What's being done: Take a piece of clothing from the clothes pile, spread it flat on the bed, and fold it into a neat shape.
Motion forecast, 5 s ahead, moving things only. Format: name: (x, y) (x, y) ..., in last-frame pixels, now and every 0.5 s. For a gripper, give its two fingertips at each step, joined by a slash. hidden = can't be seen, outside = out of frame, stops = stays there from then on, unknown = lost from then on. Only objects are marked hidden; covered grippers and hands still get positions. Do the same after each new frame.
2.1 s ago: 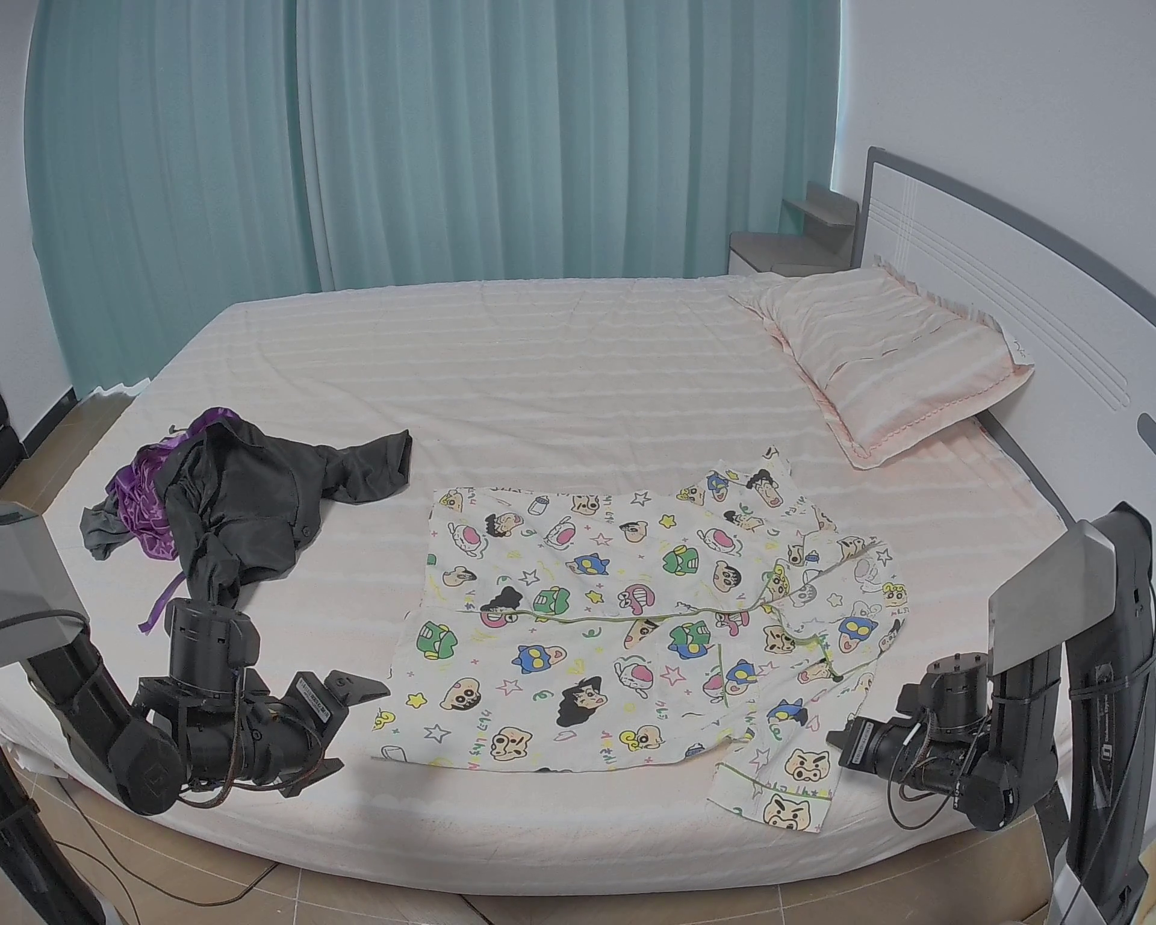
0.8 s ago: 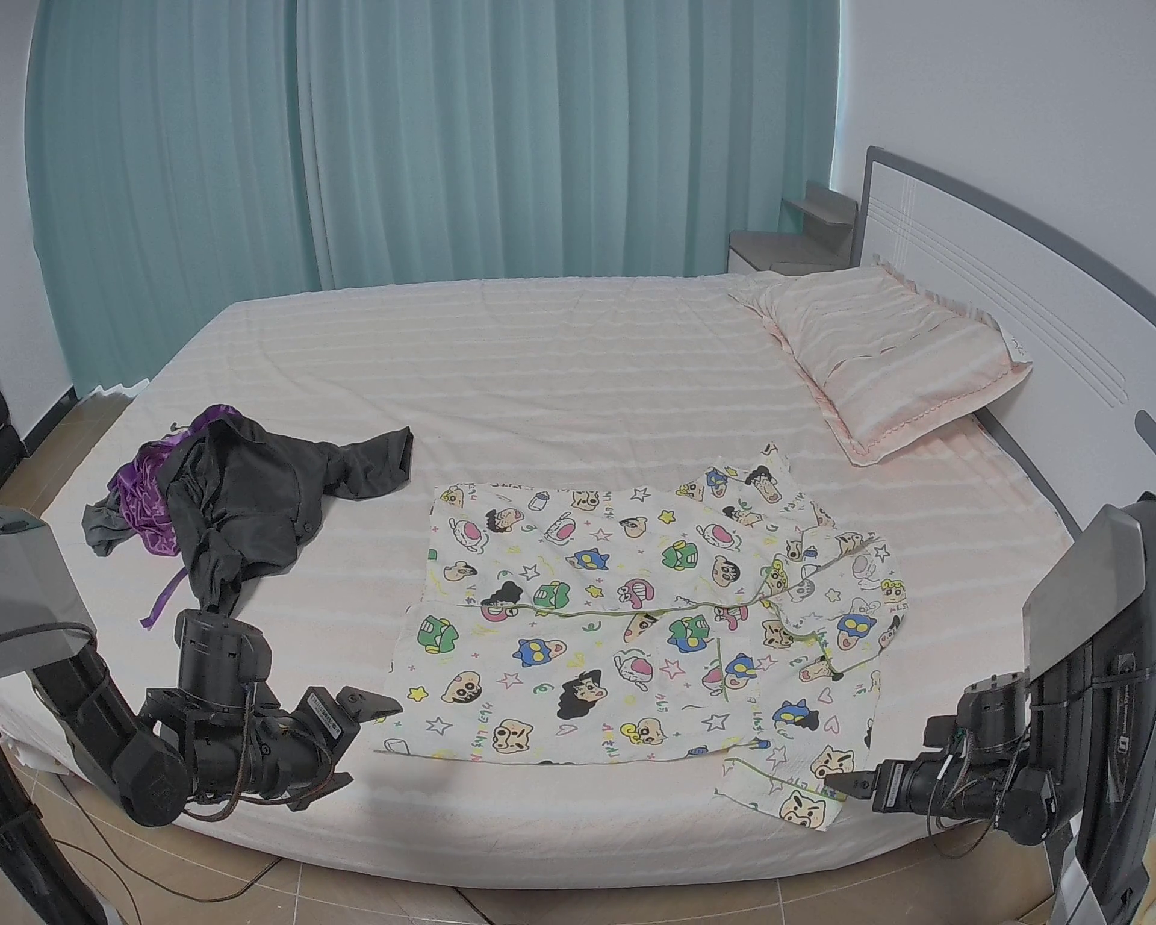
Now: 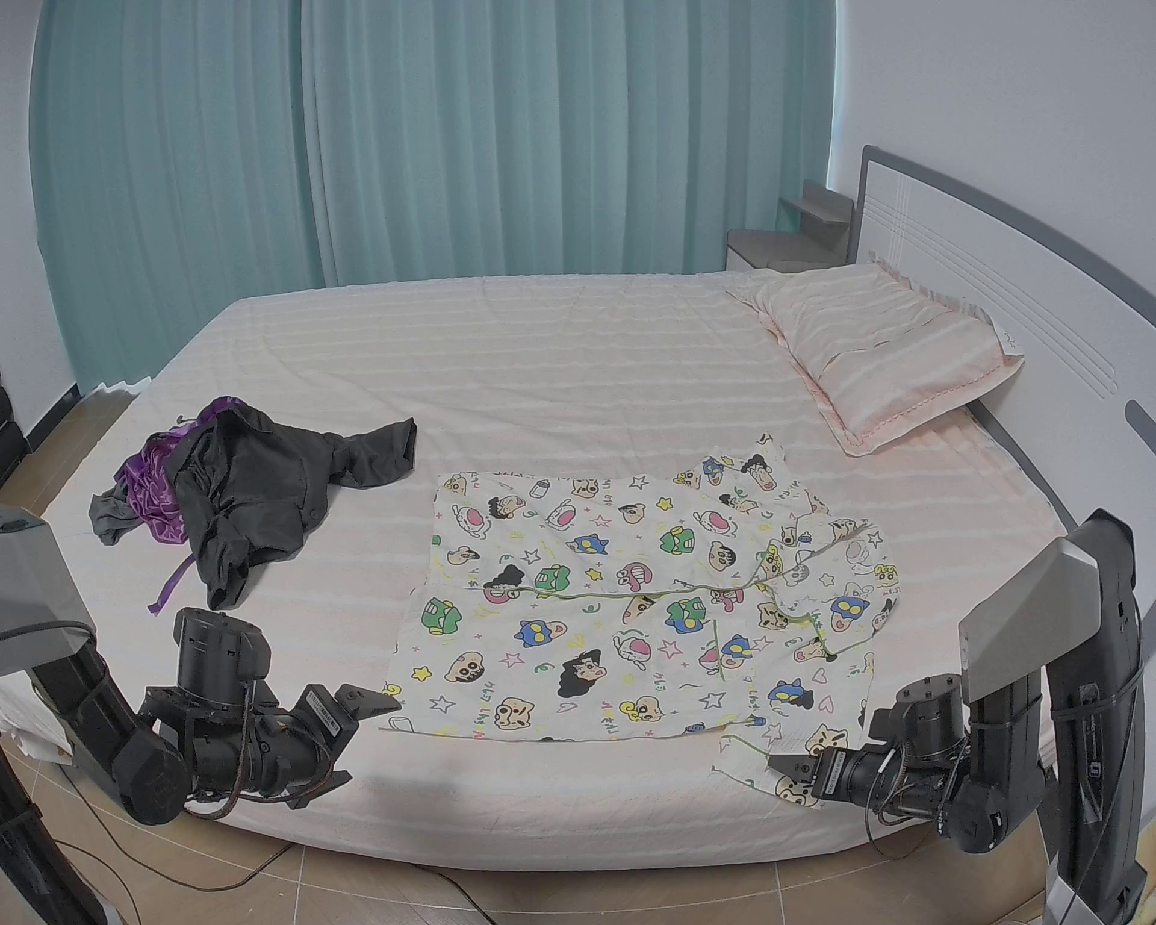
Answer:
white cartoon-print pajama shirt: (652, 605) (652, 605) (654, 607) (657, 607) (659, 607) (659, 607) (659, 608) (659, 609) (661, 635) (664, 668) (667, 695)
robot's right gripper: (776, 758)/(837, 768) (773, 772)/(832, 781) (824, 785)/(827, 785) (857, 792)/(860, 793) (873, 788)/(876, 788) (883, 780)/(887, 779) (853, 769)/(915, 768) (856, 728)/(907, 753) stops

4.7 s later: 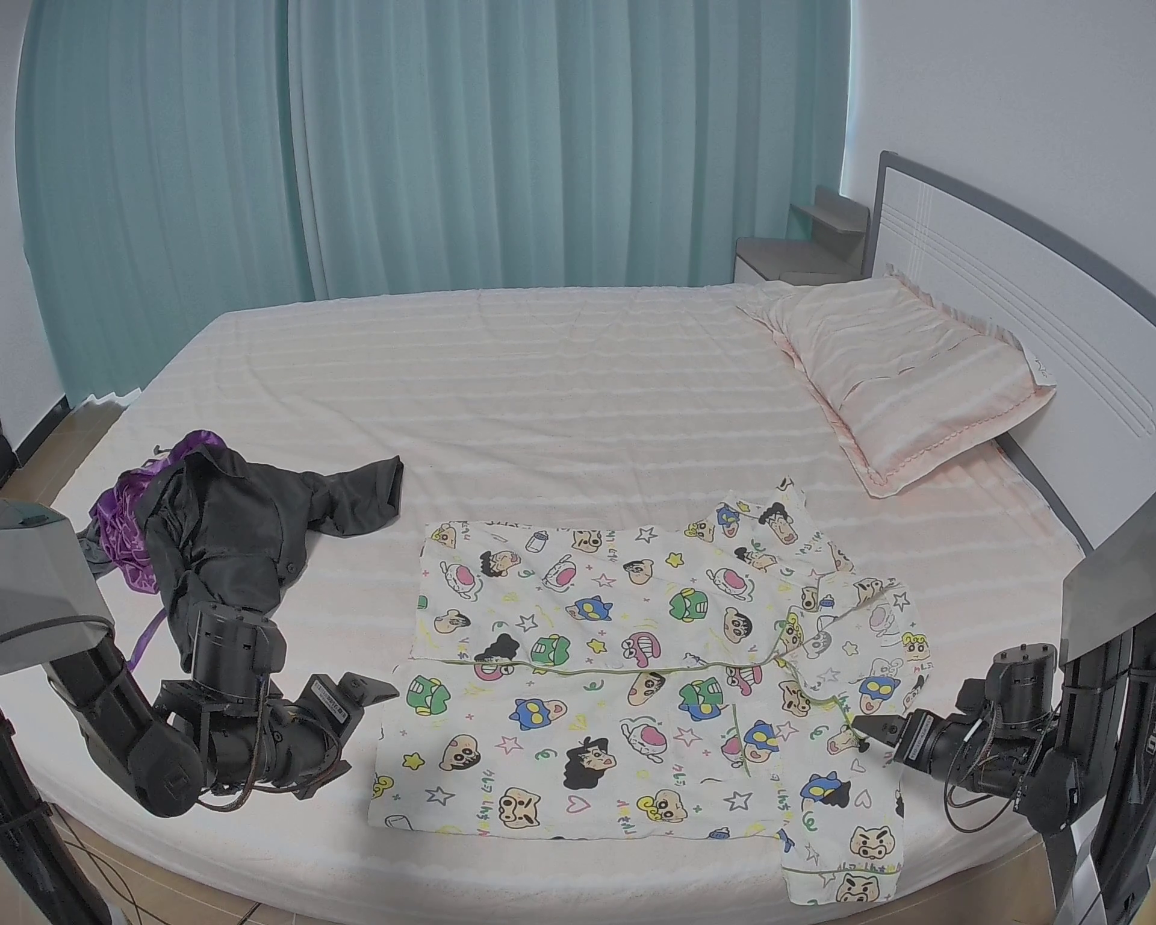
white cartoon-print pajama shirt: (665, 681) (668, 705) (656, 706) (641, 715) stops
robot's right gripper: (857, 722)/(908, 747) (858, 714)/(909, 739) (855, 651)/(903, 680) (813, 554)/(862, 588) (776, 516)/(829, 543) (769, 539)/(821, 557) (807, 560)/(809, 560) (832, 588)/(835, 590) (814, 518)/(863, 541) (776, 514)/(824, 541) (798, 578)/(800, 579)

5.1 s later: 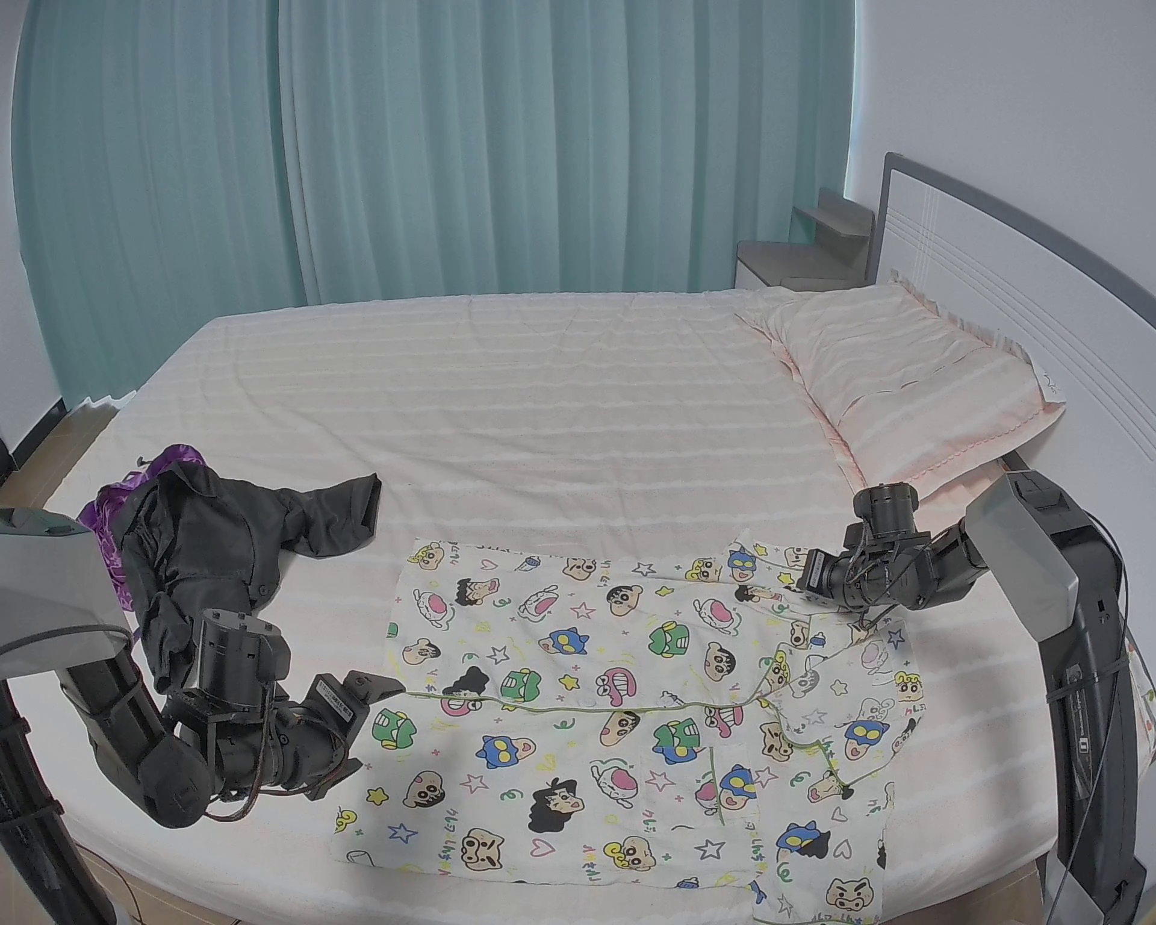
robot's right gripper: (802, 584)/(804, 585) (792, 550)/(843, 574) (790, 523)/(838, 553) (790, 547)/(810, 559) (800, 523)/(803, 525) (799, 557)/(804, 560) (779, 463)/(827, 493) (792, 490)/(840, 519) (780, 525)/(828, 552) (803, 514)/(805, 515) (803, 512)/(805, 514)

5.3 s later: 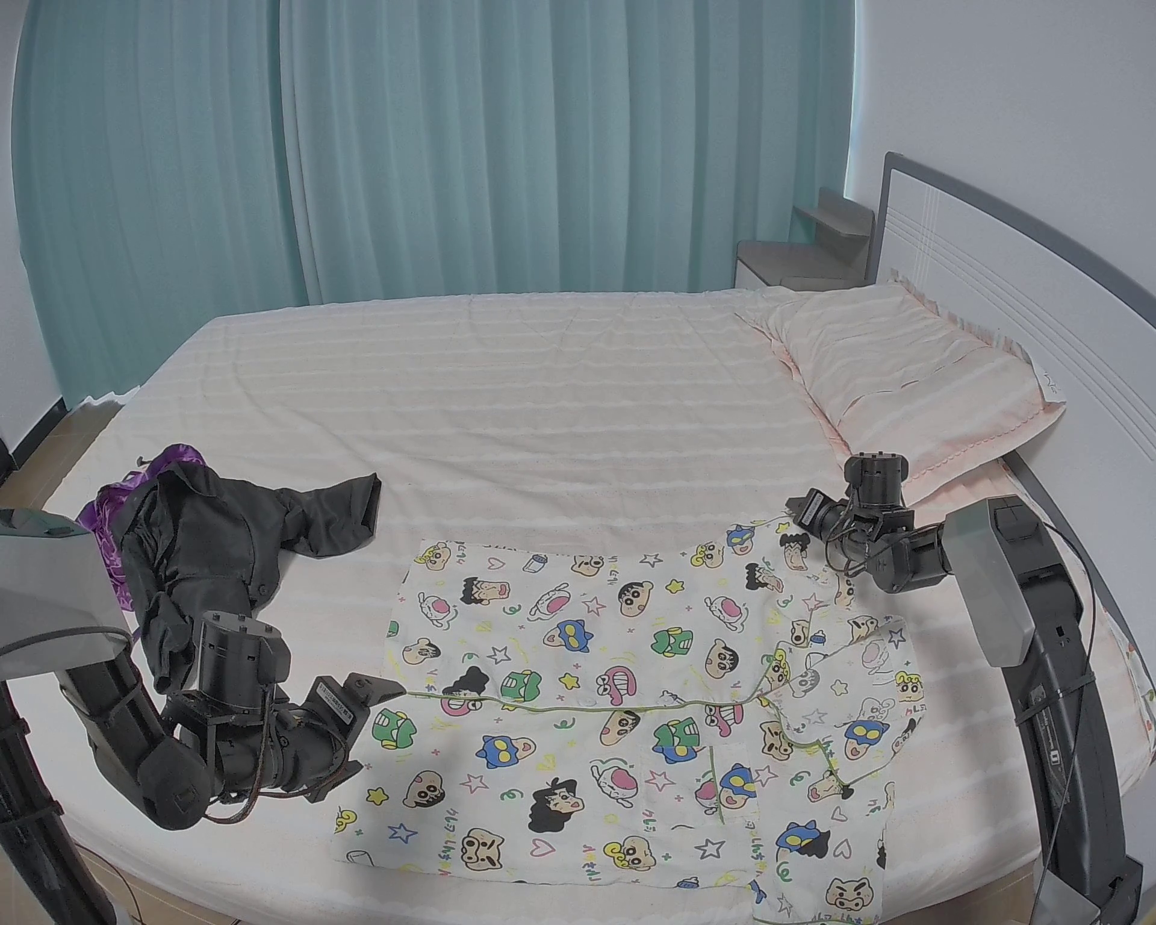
white cartoon-print pajama shirt: (647, 712) (647, 712) (642, 677) (643, 656) (650, 655) (658, 654) stops
robot's left gripper: (361, 762)/(401, 691) (361, 764)/(402, 693) (360, 773)/(400, 702) (358, 778)/(398, 707) (356, 777)/(398, 706) (351, 790)/(410, 736) (369, 807)/(437, 766) (359, 804)/(426, 763) (361, 789)/(432, 756) (374, 774)/(447, 746) (410, 762)/(414, 761)
robot's right gripper: (793, 504)/(821, 523) (809, 502)/(861, 527) (840, 541)/(893, 573) (873, 626)/(920, 671) (869, 671)/(911, 721) (865, 676)/(908, 725) (853, 689)/(904, 734) (846, 694)/(898, 737) (848, 690)/(899, 734) stops

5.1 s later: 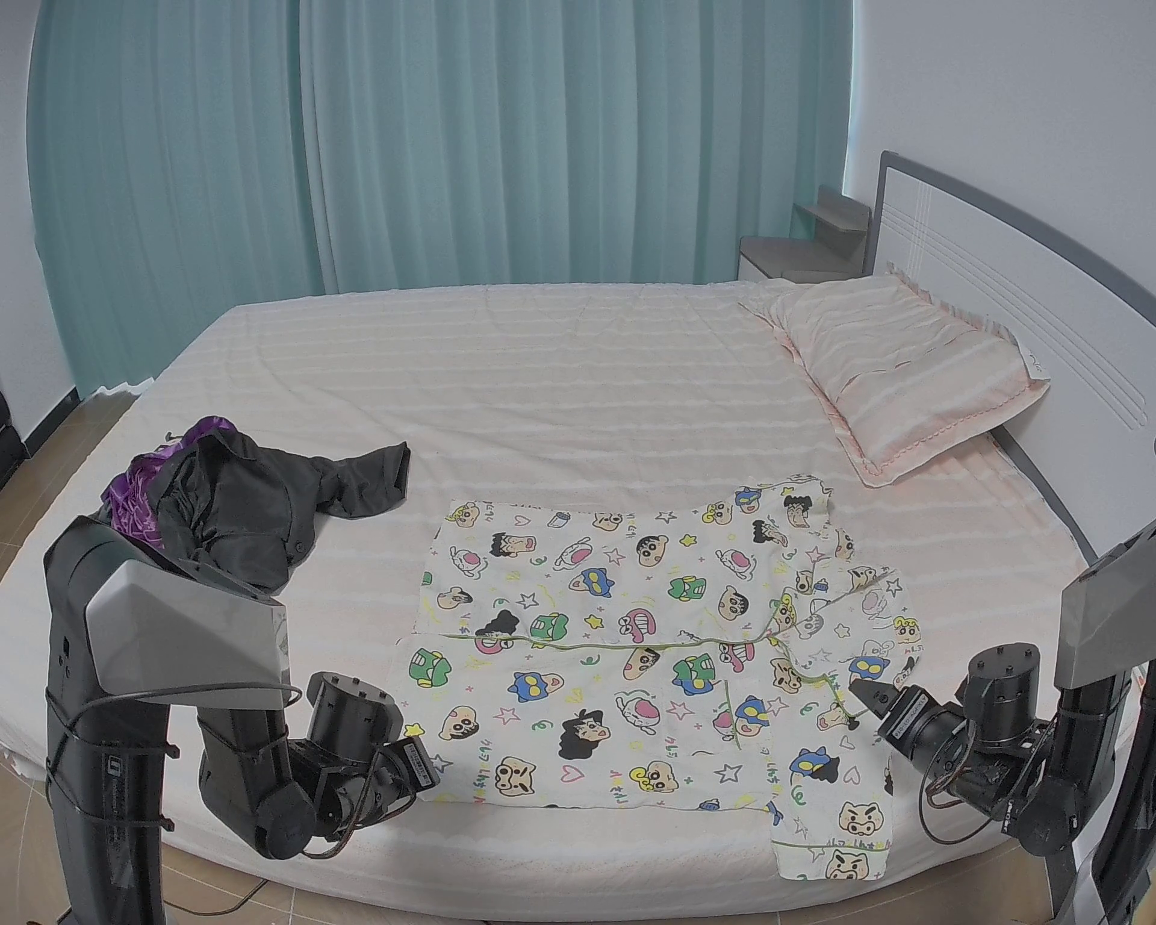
white cartoon-print pajama shirt: (663, 654) (666, 651) (667, 649) (667, 644) (667, 637) stops
robot's left gripper: (409, 761)/(413, 760) (392, 731)/(395, 729) (396, 719)/(399, 716) stops
robot's right gripper: (856, 685)/(905, 731) (875, 683)/(922, 725) (847, 739)/(905, 756) (840, 740)/(883, 751) (872, 693)/(875, 694) (852, 647)/(887, 662) (908, 650)/(953, 679) (887, 716)/(933, 727) (841, 768)/(889, 769) (836, 774)/(875, 773) (867, 779)/(869, 779)

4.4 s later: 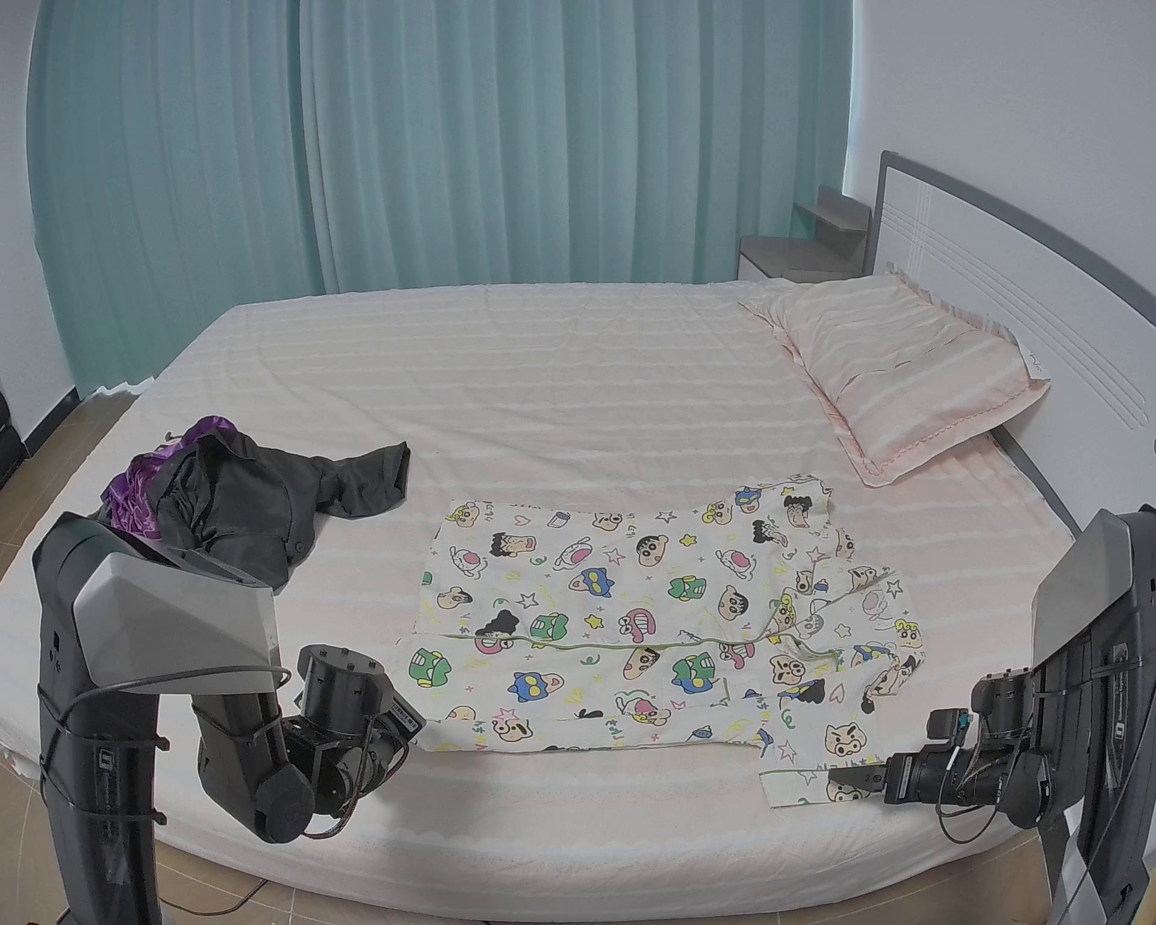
white cartoon-print pajama shirt: (667, 627) (668, 630) (668, 639) (667, 654) (665, 670) (663, 685) (661, 703) (663, 705) (665, 690) (658, 671) (654, 663)
robot's left gripper: (396, 717)/(399, 715) (395, 719)/(398, 716) (390, 715)/(392, 712) (378, 748)/(381, 746) (372, 788)/(375, 787) (367, 818)/(371, 816) (359, 842)/(363, 841) (366, 831)/(370, 830) (380, 782)/(384, 780) (386, 733)/(389, 731) (400, 705)/(403, 702)
robot's right gripper: (831, 775)/(879, 774) (865, 778)/(867, 778) (885, 778)/(887, 779) (920, 812)/(922, 812) (932, 817)/(934, 817) (937, 837)/(939, 836) (941, 858)/(944, 857) (945, 828)/(947, 827) (939, 763)/(941, 763) (923, 719)/(925, 720) (909, 688)/(911, 689)

